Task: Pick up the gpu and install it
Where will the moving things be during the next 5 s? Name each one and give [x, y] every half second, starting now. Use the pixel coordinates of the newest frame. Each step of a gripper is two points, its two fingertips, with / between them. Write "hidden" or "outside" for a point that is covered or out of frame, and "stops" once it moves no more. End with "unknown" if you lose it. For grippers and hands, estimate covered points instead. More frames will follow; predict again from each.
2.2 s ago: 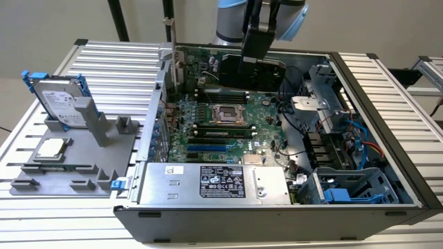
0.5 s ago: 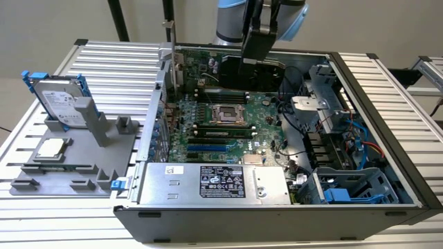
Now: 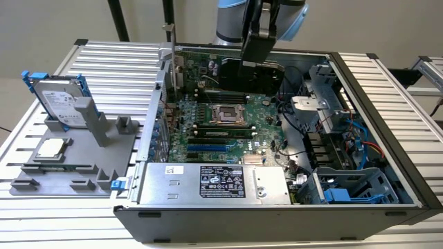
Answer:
graphics card with black cooler: [228, 72] [227, 74] [227, 76] [227, 78] [227, 79] [226, 81] [226, 82] [227, 84] [229, 85] [230, 87] [232, 88]
gripper: [246, 73]/[246, 73] [245, 76]/[245, 76] [245, 78]/[245, 78] [244, 80]/[244, 80] [244, 81]/[244, 81] [244, 82]/[244, 82] [244, 83]/[244, 83] [244, 85]/[244, 85] [245, 86]/[245, 86] [248, 88]/[248, 88] [249, 89]/[249, 89]

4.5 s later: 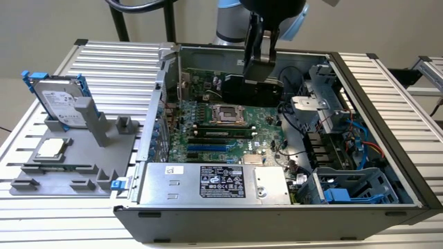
graphics card with black cooler: [230, 87] [232, 88] [233, 90] [234, 91] stops

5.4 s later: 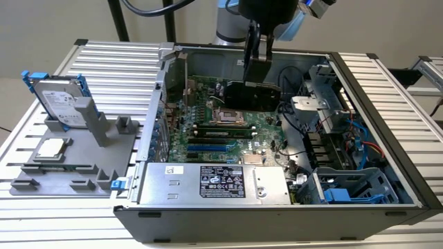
graphics card with black cooler: [233, 93] [233, 94] [233, 95] [233, 96] [233, 97] [232, 99] [232, 100] [232, 101] [232, 103] stops
gripper: [248, 93]/[248, 93] [248, 94]/[248, 94] [247, 95]/[247, 95] [247, 96]/[247, 96] [247, 98]/[247, 98] [247, 99]/[247, 99] [247, 100]/[247, 100] [247, 101]/[247, 101] [247, 103]/[247, 103] stops

